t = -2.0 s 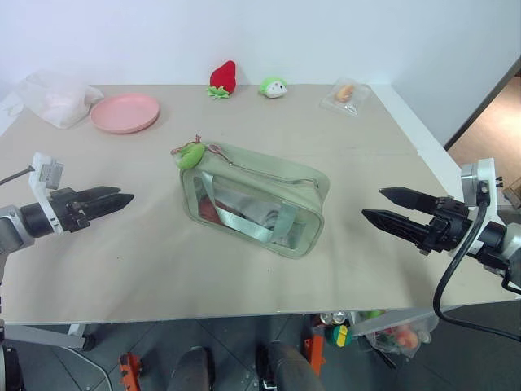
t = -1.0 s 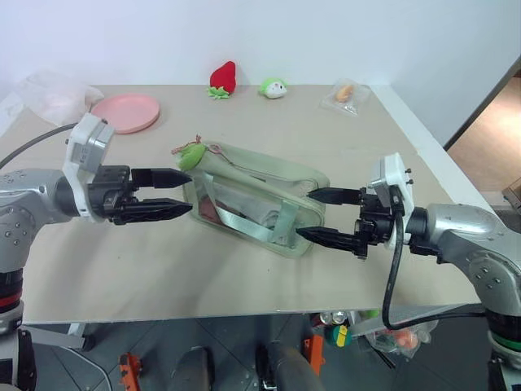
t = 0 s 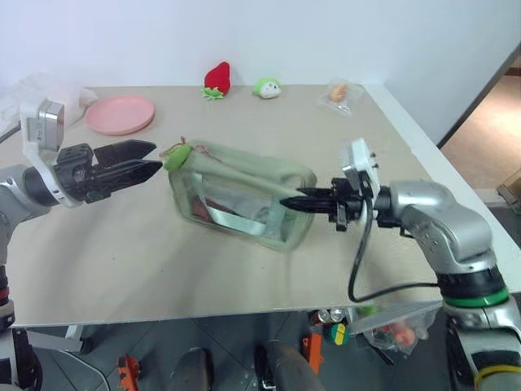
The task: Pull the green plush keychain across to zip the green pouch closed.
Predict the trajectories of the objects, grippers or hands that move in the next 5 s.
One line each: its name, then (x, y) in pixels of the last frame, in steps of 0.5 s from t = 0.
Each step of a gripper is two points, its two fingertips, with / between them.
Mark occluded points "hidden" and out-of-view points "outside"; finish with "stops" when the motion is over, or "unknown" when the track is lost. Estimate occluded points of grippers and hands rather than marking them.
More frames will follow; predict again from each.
green pouch with clear window: (242, 195) (213, 210) (198, 215) (204, 195) (207, 189) stops
green plush keychain: (177, 156) (138, 195) (119, 210) (129, 175) (133, 161) (138, 165) (138, 165) (138, 166) (138, 166) (137, 162) (135, 158)
left gripper: (156, 146)/(163, 165) (116, 156)/(121, 169) (91, 153)/(94, 166) (100, 140)/(102, 154) (98, 130)/(100, 142) (106, 138)/(108, 152) (108, 157)/(112, 169) (108, 160)/(112, 172) (108, 162)/(112, 175) (111, 165)/(115, 173) (123, 165)/(127, 169)
right gripper: (291, 191)/(279, 202) (271, 188)/(260, 202) (260, 184)/(249, 199) (263, 170)/(252, 184) (265, 163)/(252, 180) (265, 165)/(253, 202) (270, 168)/(263, 206) (275, 175)/(267, 198) (279, 182)/(271, 191) stops

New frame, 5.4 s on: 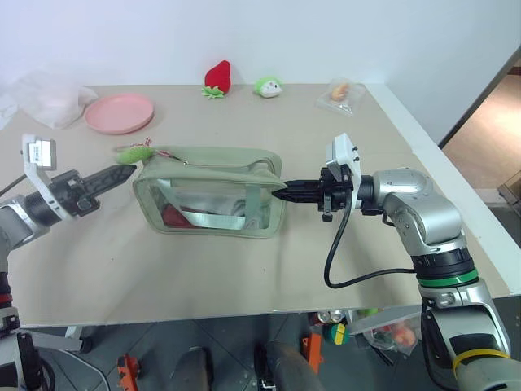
green plush keychain: (134, 154) (134, 157) (136, 161) (138, 162) (138, 160) (140, 152) (161, 152) (183, 152) (186, 152) stops
left gripper: (133, 165)/(137, 167) (130, 170)/(134, 171) (128, 176)/(132, 177) (125, 179)/(129, 185) (127, 158)/(133, 167) (141, 160)/(145, 164) (155, 159)/(159, 162) (168, 158)/(172, 161) (155, 176)/(160, 179) (155, 183)/(160, 185) (158, 187)/(163, 188)

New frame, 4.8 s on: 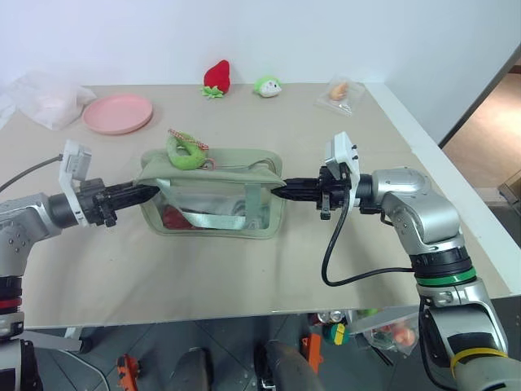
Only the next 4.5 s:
green pouch with clear window: (212, 193) (216, 194) (222, 198) (229, 200) (231, 200) (234, 200) (235, 199) stops
green plush keychain: (186, 152) (191, 156) (197, 162) (207, 168) (222, 163) (236, 158) (272, 155) (289, 170) (306, 186) hidden
left gripper: (155, 187)/(160, 189) (161, 189)/(165, 191) (166, 194)/(171, 196) (173, 199)/(178, 200) (175, 199)/(180, 200) (177, 199)/(182, 200) (178, 197)/(184, 199) (176, 193)/(184, 198) (174, 190)/(185, 197) (163, 185)/(178, 192)
right gripper: (278, 182)/(270, 191) (295, 153)/(286, 173) (281, 116)/(273, 148) (214, 124)/(208, 155) (227, 128)/(220, 150) (240, 132)/(232, 146) (279, 130)/(270, 143) (305, 143)/(293, 158) (331, 155)/(317, 174) (360, 159)/(348, 178)

